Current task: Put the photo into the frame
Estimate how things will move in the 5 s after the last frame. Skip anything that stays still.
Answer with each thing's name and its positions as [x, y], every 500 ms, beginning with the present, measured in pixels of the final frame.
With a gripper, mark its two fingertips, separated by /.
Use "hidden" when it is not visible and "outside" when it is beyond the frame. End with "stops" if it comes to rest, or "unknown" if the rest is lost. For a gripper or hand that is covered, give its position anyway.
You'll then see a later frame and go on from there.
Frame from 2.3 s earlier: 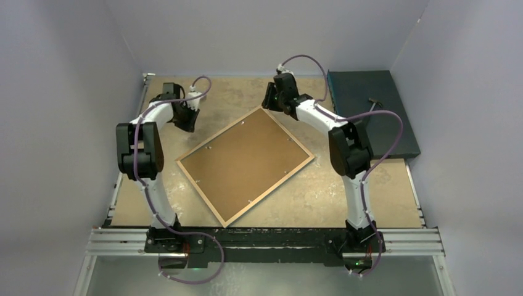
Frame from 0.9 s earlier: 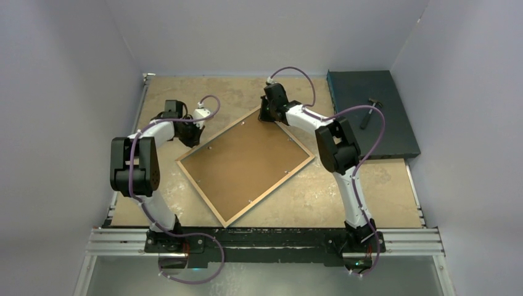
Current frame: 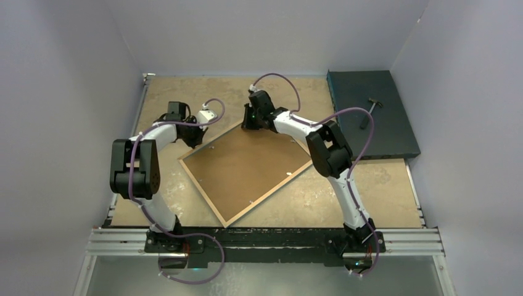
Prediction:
blue wooden picture frame with photo: [247, 161] [251, 160] [256, 159] [263, 160] [270, 162] stops
robot's left gripper: [203, 145]/[204, 145] [205, 145]/[205, 146] [207, 151]/[208, 152] [210, 171]/[211, 171] [212, 166]/[213, 167] [218, 162]/[219, 163] [220, 166]/[221, 166] stops
robot's right gripper: [243, 127]/[244, 127] [242, 124]/[243, 124] [244, 128]/[255, 129] [284, 157]/[300, 161] [254, 149]/[268, 152] [225, 168]/[237, 173] [223, 164]/[234, 168] [224, 163]/[234, 167] [224, 162]/[233, 165] stops

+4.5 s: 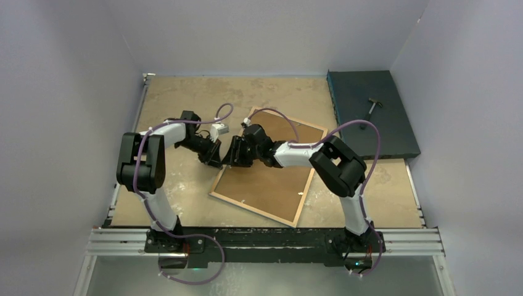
robot's left gripper: [223, 167]/[223, 167] [223, 167]/[224, 167] [223, 167]/[224, 167] [222, 167]/[223, 167] [224, 167]/[225, 168] [224, 167]/[225, 168] [224, 167]/[225, 168] [225, 168]/[225, 168] [225, 168]/[226, 168] [225, 168]/[225, 168] [229, 140]/[230, 141]
robot's right gripper: [223, 162]/[231, 164] [223, 163]/[231, 164] [223, 164]/[230, 165] [222, 164]/[228, 165] [230, 162]/[232, 162] [235, 156]/[235, 156] [234, 157]/[234, 157] [231, 163]/[234, 163] [230, 167]/[232, 167] [228, 168]/[232, 166] [249, 138]/[258, 139]

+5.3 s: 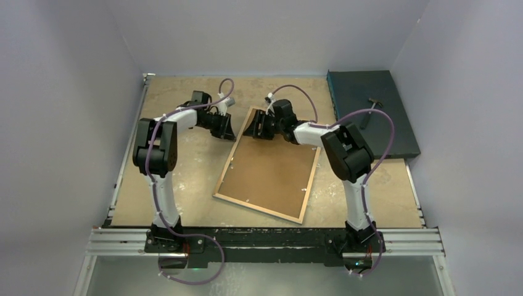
blue wooden picture frame with photo: [273, 161] [273, 161] [273, 161] [273, 161] [273, 161] [273, 161] [273, 161] [273, 161] [273, 161] [273, 161] [242, 136]
robot's left gripper: [235, 139]/[236, 139] [238, 138]/[239, 138] [238, 138]/[239, 138] [238, 138]/[239, 138] [238, 138]/[239, 138] [238, 138]/[239, 139] [225, 136]/[227, 137] [228, 161]/[229, 166] [238, 197]/[237, 203] [240, 201]/[239, 204] [206, 169]/[205, 172]
robot's right gripper: [245, 134]/[253, 136] [243, 126]/[250, 128] [245, 126]/[251, 128] [243, 126]/[247, 127] [243, 128]/[246, 128] [240, 127]/[246, 127] [260, 104]/[278, 106] [299, 135]/[317, 140] [304, 153]/[320, 158] [302, 159]/[317, 164] [285, 156]/[301, 157]

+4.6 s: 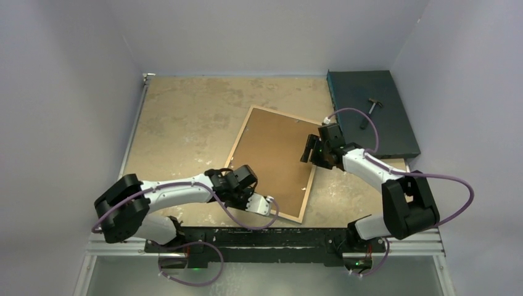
blue wooden picture frame with photo: [273, 160] [233, 130] [221, 121] [214, 115] [215, 117] [218, 124] [214, 134] [223, 139] stops
robot's left gripper: [239, 199]/[238, 202] [196, 163]/[196, 167] [185, 129]/[192, 146] [160, 120]/[173, 126] [156, 103]/[168, 105] [176, 100]/[186, 104] [189, 98]/[197, 103] [219, 98]/[228, 105] [187, 89]/[201, 98] [178, 115]/[191, 124] [178, 118]/[192, 127]
robot's right gripper: [302, 159]/[317, 164] [275, 159]/[291, 156] [254, 109]/[271, 98] [249, 116]/[264, 109] [248, 125]/[258, 121] [245, 143]/[254, 140] [223, 170]/[232, 166] [212, 191]/[226, 178] [221, 172]/[227, 151] [227, 176]/[228, 164] [227, 179]/[228, 167]

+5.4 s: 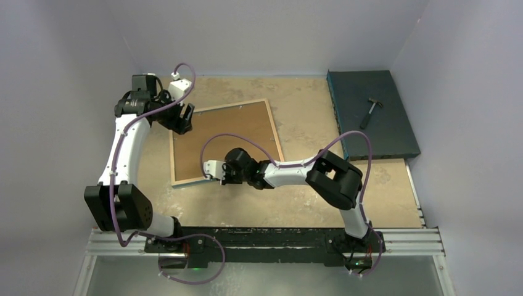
robot's left gripper: [178, 119]/[192, 128] [177, 130]/[190, 144] [181, 161]/[189, 179] [185, 159]/[188, 176] [187, 152]/[188, 164] [187, 150]/[188, 154] [185, 138]/[186, 144] [185, 141]/[186, 147] [185, 142]/[186, 147] [185, 143]/[186, 148] [182, 130]/[188, 151]
robot's right gripper: [227, 174]/[227, 173] [223, 179]/[223, 178] [223, 175]/[223, 174] [222, 167]/[222, 167] [219, 164]/[219, 163] [216, 162]/[222, 140] [235, 140]/[246, 112] [234, 156]/[236, 129] [232, 157]/[233, 135] [228, 148]/[229, 139] [227, 146]/[227, 141]

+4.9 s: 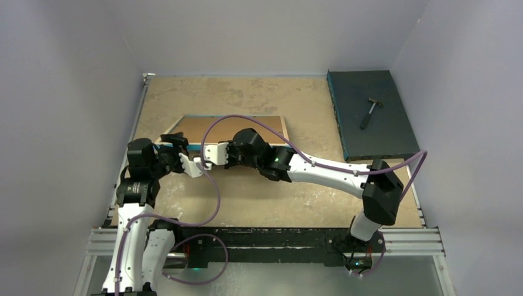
blue wooden picture frame with photo: [227, 134] [229, 130] [232, 125] [259, 114] [263, 127] [255, 147] [255, 151] stops
robot's left gripper: [183, 133]/[188, 152] [172, 114]/[187, 138] [154, 85]/[184, 105] [158, 84]/[187, 98] [165, 96]/[191, 108] [169, 118]/[192, 128] [171, 124]/[193, 134] [170, 124]/[193, 134] [172, 127]/[195, 135] [176, 144]/[199, 146] [180, 144]/[202, 147]
robot's right gripper: [228, 147]/[228, 142] [216, 130]/[218, 125] [219, 116]/[222, 112] [269, 81]/[273, 79] [281, 99]/[285, 99] [286, 139]/[289, 140] [288, 138]/[291, 140] [287, 133]/[300, 142] [299, 127]/[316, 135] [330, 124]/[352, 133] [353, 126]/[373, 139]

